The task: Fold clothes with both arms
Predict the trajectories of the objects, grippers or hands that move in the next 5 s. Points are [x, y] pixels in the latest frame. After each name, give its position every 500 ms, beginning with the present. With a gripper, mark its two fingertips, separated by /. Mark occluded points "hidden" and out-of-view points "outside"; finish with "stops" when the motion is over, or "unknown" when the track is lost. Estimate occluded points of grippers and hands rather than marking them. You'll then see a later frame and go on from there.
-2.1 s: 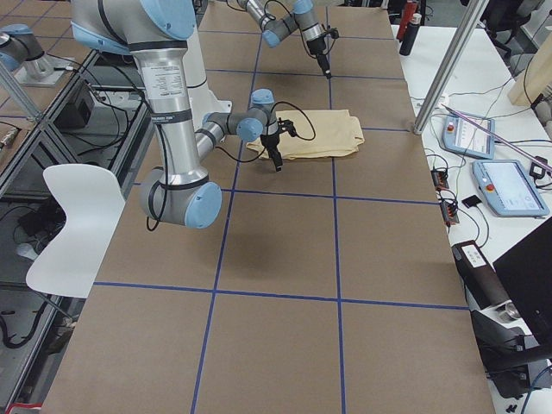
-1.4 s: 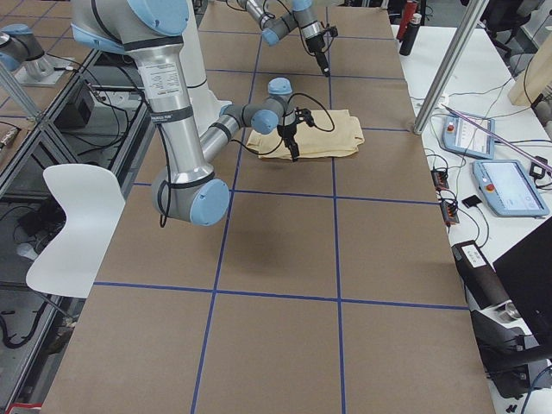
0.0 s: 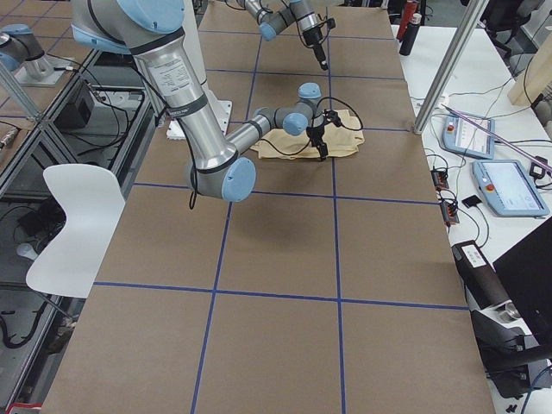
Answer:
robot's left gripper: [324, 70]/[326, 71] [324, 69]/[326, 71] [324, 69]/[326, 71] [324, 70]/[326, 71] [324, 70]/[326, 71] [306, 84]/[309, 85] [278, 98]/[284, 100] [270, 103]/[276, 108] [262, 108]/[268, 113] [260, 111]/[267, 117] [261, 113]/[268, 118]
robot's right gripper: [315, 148]/[323, 160] [315, 149]/[323, 161] [316, 151]/[324, 163] [320, 154]/[329, 167] [326, 155]/[334, 168] [320, 142]/[327, 158] [310, 130]/[313, 147] [305, 128]/[307, 146] stops

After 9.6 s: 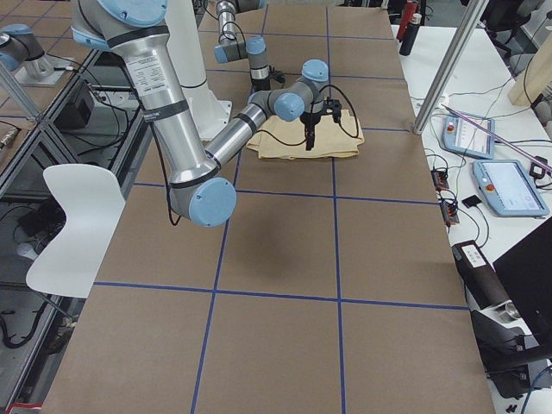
robot's right gripper: [307, 132]/[308, 150] [307, 133]/[308, 150] [306, 133]/[308, 151] [303, 131]/[299, 148] [287, 129]/[280, 143] [275, 129]/[265, 142] [272, 137]/[262, 149] [267, 140]/[257, 151] [266, 141]/[257, 152] stops

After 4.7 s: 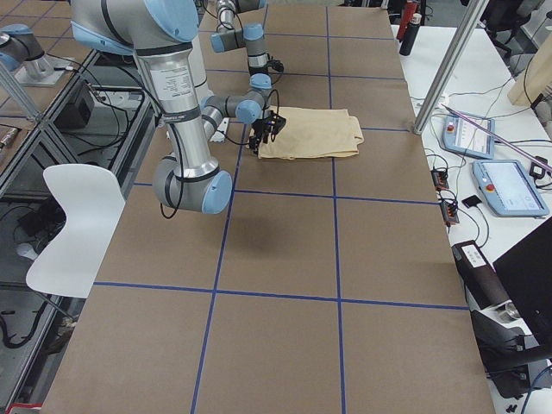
pale yellow shirt: [306, 134] [306, 134] [306, 134] [305, 133] [305, 133] [296, 132] [286, 130] [289, 128] [299, 126] [302, 126] [305, 126]
robot's left gripper: [265, 109]/[265, 109] [265, 109]/[265, 109] [265, 108]/[265, 109] [265, 108]/[265, 108] [264, 107]/[264, 107] [250, 104]/[250, 104] [237, 103]/[237, 103] [257, 93]/[257, 93] [285, 87]/[285, 87] [307, 93]/[308, 93] [312, 97]/[312, 98]
robot's right gripper: [264, 144]/[256, 154] [263, 147]/[256, 155] [263, 148]/[258, 154] [263, 150]/[262, 151] [264, 145]/[264, 146] [254, 141]/[253, 141] [243, 138]/[243, 138] [268, 129]/[268, 130] [300, 118]/[299, 119] [320, 124]/[320, 124] [326, 122]/[326, 122]

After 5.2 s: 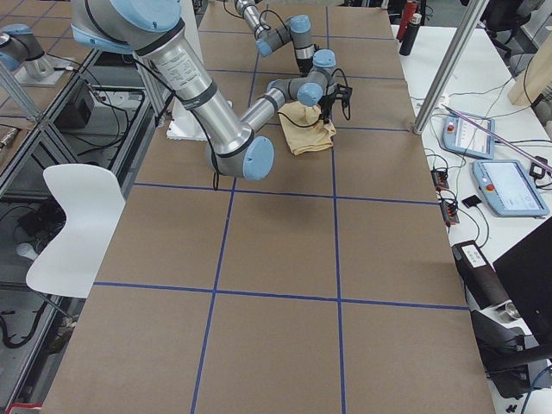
robot's left gripper: [312, 98]/[312, 98] [311, 96]/[314, 97] [310, 83]/[317, 88] [311, 72]/[316, 78] [313, 69]/[319, 75] [315, 67]/[321, 73] [316, 65]/[322, 71] [319, 62]/[326, 68] stops
robot's right gripper: [327, 123]/[327, 123] [332, 120]/[329, 128] [331, 108]/[326, 124] [307, 112]/[305, 127] [301, 118]/[304, 131] [310, 117]/[314, 129] [333, 108]/[337, 120] [339, 100]/[343, 113] [326, 105]/[330, 117] [318, 112]/[322, 124] [328, 116]/[332, 127]

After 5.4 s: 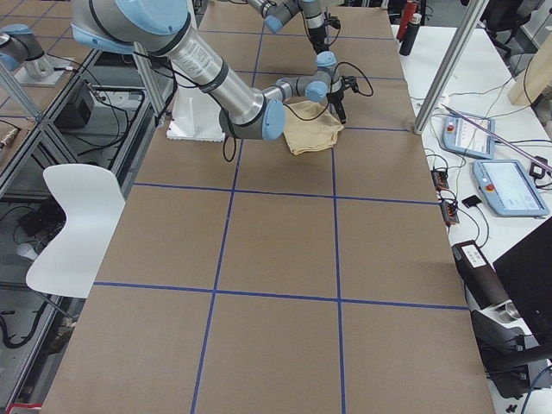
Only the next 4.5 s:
robot's left gripper: [321, 61]/[327, 67] [324, 57]/[330, 62] [330, 40]/[333, 47] [338, 16]/[338, 24] outside/[338, 2] outside/[338, 2] outside outside outside outside
robot's right gripper: [339, 111]/[344, 122] [347, 97]/[352, 110] [351, 103]/[356, 116] [356, 133]/[363, 149] [348, 158]/[357, 178] [334, 188]/[340, 211] [323, 214]/[327, 237] [315, 222]/[317, 246] [312, 236]/[311, 262] [317, 260]/[316, 289]

